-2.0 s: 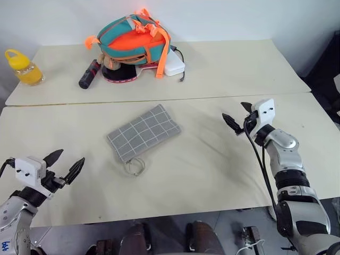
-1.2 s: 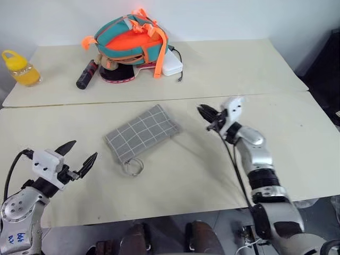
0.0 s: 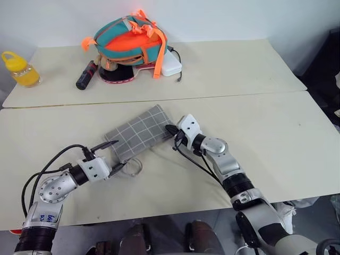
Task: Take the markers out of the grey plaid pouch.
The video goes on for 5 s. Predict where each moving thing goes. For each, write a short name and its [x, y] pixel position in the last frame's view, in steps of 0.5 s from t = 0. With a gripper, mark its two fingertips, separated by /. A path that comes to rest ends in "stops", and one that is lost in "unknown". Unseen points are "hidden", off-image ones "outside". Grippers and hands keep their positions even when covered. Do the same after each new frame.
grey plaid pouch: [141, 133] [141, 129] [152, 124] [160, 125] [158, 126] [152, 125] [153, 122] [156, 120] [163, 122] [165, 123] [168, 125]
left gripper: [118, 141]/[127, 162] [122, 146]/[120, 151] [138, 142]/[137, 148] [145, 143]/[144, 147] [140, 143]/[139, 148] [130, 140]/[129, 145] [129, 133]/[130, 137] [131, 128]/[134, 133] [141, 130]/[143, 135] [143, 130]/[144, 135] [148, 132]/[149, 137]
right gripper: [165, 127]/[166, 125] [169, 128]/[171, 126] [148, 163]/[156, 147] [149, 151]/[157, 143] [170, 140]/[173, 137] [194, 128]/[195, 126] [184, 124]/[185, 121] [174, 121]/[174, 118] [167, 128]/[167, 125] [164, 129]/[164, 126] [168, 133]/[176, 122]

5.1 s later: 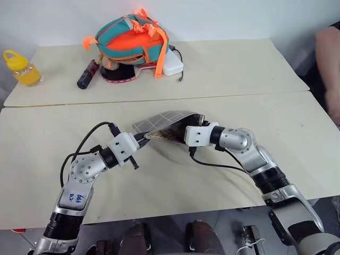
grey plaid pouch: [169, 126] [180, 127] [194, 128] [194, 134] [191, 140] [190, 139] [191, 140] [192, 141] [192, 142] [195, 138] [191, 136]
green highlighter marker: hidden hidden hidden hidden hidden hidden hidden hidden hidden [189, 141] [215, 89]
left gripper: [149, 133]/[150, 138] [160, 134]/[161, 138] [173, 135]/[175, 138] [173, 139]/[175, 142] [170, 143]/[172, 145] [170, 145]/[172, 148] [171, 146]/[173, 149] [172, 146]/[174, 149] [170, 145]/[172, 148] [169, 140]/[171, 143] [162, 140]/[164, 142]
right gripper: [169, 134]/[178, 121] [175, 134]/[180, 123] [182, 134]/[183, 127] [181, 139]/[183, 132] [178, 145]/[181, 136] [176, 145]/[179, 137] [177, 146]/[180, 138] [178, 146]/[181, 141] [180, 143]/[181, 140] [183, 146]/[186, 139] [207, 95]/[209, 83]

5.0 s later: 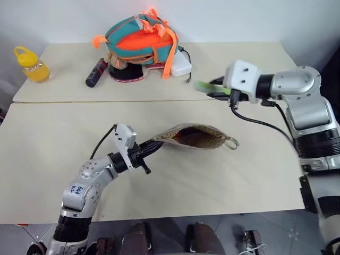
grey plaid pouch: [191, 136] [191, 135] [191, 133] [192, 131] [194, 128] [196, 136] [198, 144] [197, 142] stops
green highlighter marker: [215, 89] [232, 111] [236, 124] hidden hidden hidden hidden hidden [238, 124] stops
left gripper: [162, 140]/[164, 142] [163, 140]/[164, 143] [164, 140]/[165, 143] [167, 138]/[168, 141] [173, 133]/[175, 136] [175, 139]/[177, 141] [177, 145]/[178, 147] [175, 142]/[177, 144] stops
right gripper: [207, 95]/[209, 83] [223, 116]/[225, 104] [223, 121]/[226, 104] [198, 128]/[200, 118] [180, 132]/[181, 128] [184, 139]/[185, 133] [188, 147]/[189, 139] [185, 147]/[186, 139] [182, 148]/[184, 140] stops

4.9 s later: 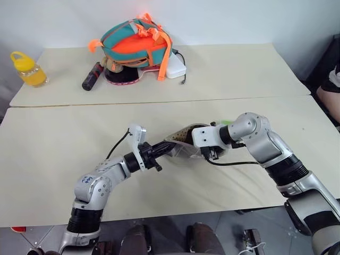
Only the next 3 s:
grey plaid pouch: [195, 141] [197, 141] [192, 136] [188, 130] [183, 126] [120, 101] [128, 115]
black marker with red cap: hidden hidden hidden [192, 131] [184, 103] [216, 128] [214, 141]
left gripper: [175, 141]/[176, 143] [175, 141]/[177, 143] [169, 135]/[171, 137] [163, 128]/[165, 131] [154, 122]/[156, 125] [99, 105]/[104, 109] [115, 130]/[123, 139]
right gripper: [182, 147]/[183, 143] [189, 140]/[190, 136] [187, 137]/[189, 132] [186, 134]/[188, 128] [178, 104]/[181, 96] [209, 129]/[210, 124] [207, 145]/[209, 134]

